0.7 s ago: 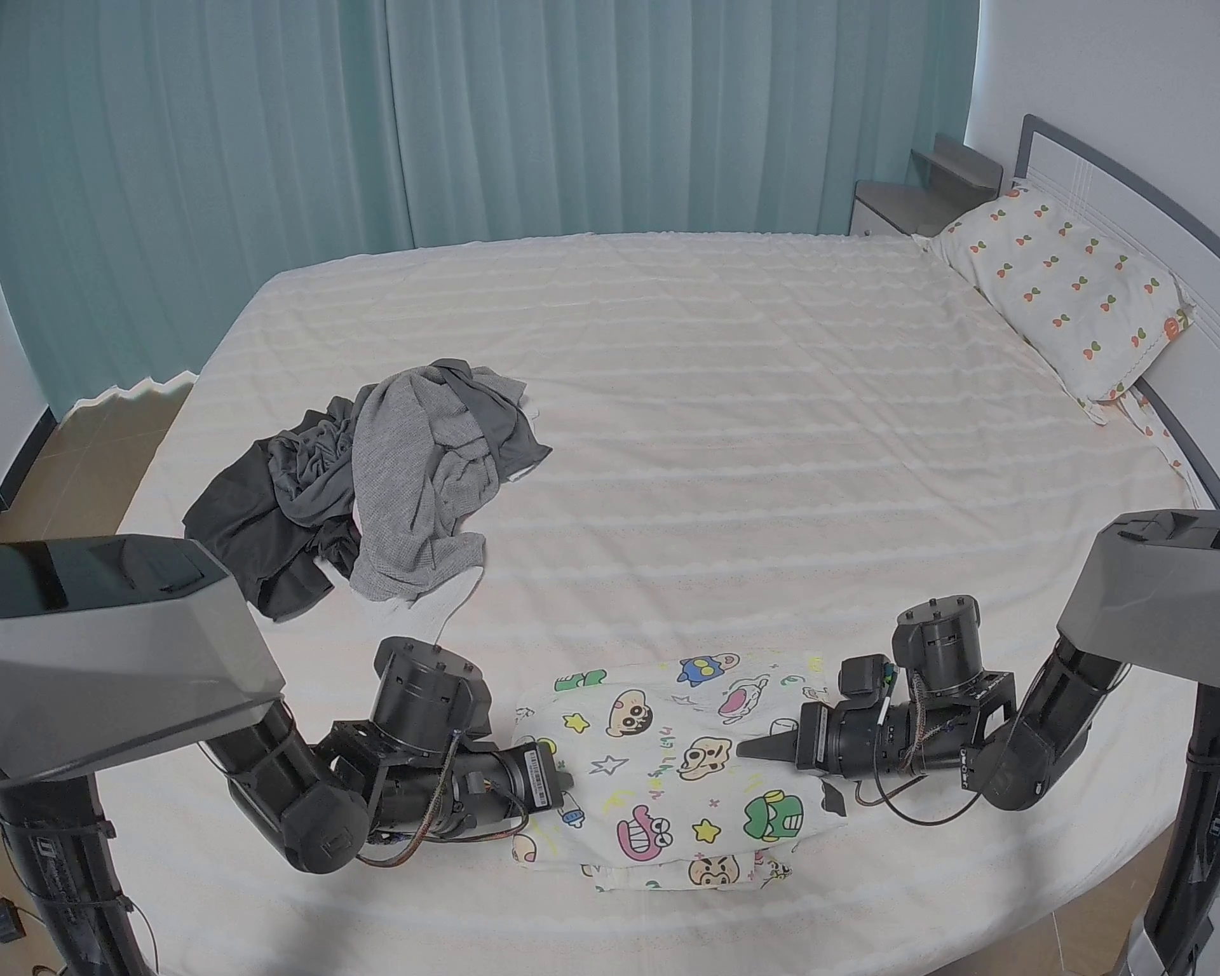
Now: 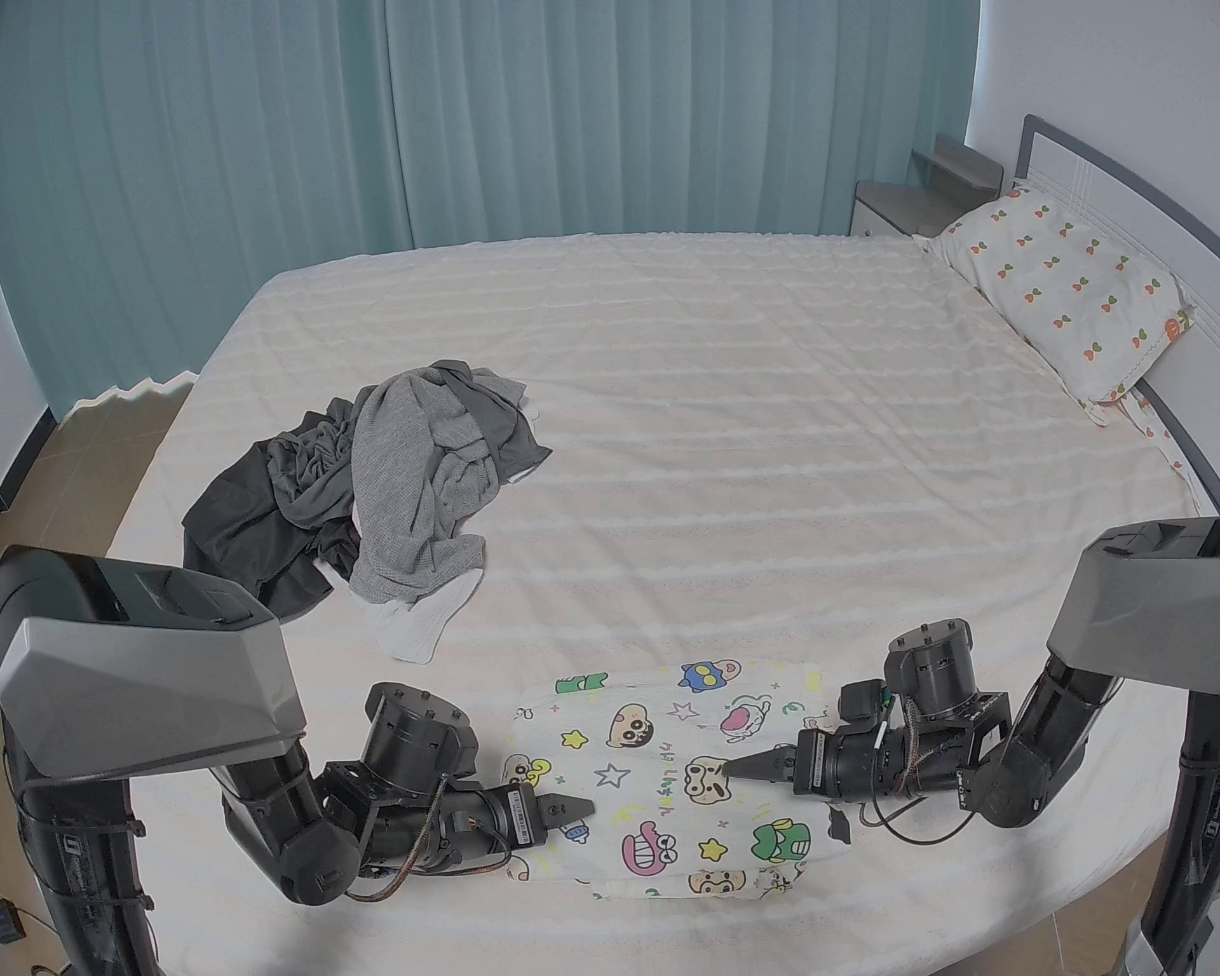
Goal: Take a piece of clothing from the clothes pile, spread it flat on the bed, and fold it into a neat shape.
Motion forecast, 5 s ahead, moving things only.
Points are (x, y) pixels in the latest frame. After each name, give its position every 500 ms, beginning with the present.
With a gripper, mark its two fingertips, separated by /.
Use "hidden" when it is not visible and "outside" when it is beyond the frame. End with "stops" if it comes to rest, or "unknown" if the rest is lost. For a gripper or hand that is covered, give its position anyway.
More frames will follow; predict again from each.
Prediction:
robot's left gripper: (505, 825)/(588, 807) (477, 858)/(561, 843) (442, 824)/(528, 807) (280, 693)/(370, 684) outside/(42, 639) outside/(5, 790) (3, 780)/(75, 804) (70, 807)/(167, 883) (76, 813)/(168, 881) (19, 798)/(97, 822) (30, 804)/(101, 823)
robot's right gripper: (725, 768)/(774, 781) (761, 815)/(827, 822) (807, 786)/(876, 790) (959, 677)/(1023, 678) (1202, 652)/outside (1170, 793)/outside (1146, 822)/(1213, 770) (1150, 819)/(1214, 780) (1153, 819)/(1214, 783) (1153, 814)/(1216, 776) (1139, 829)/(1205, 781)

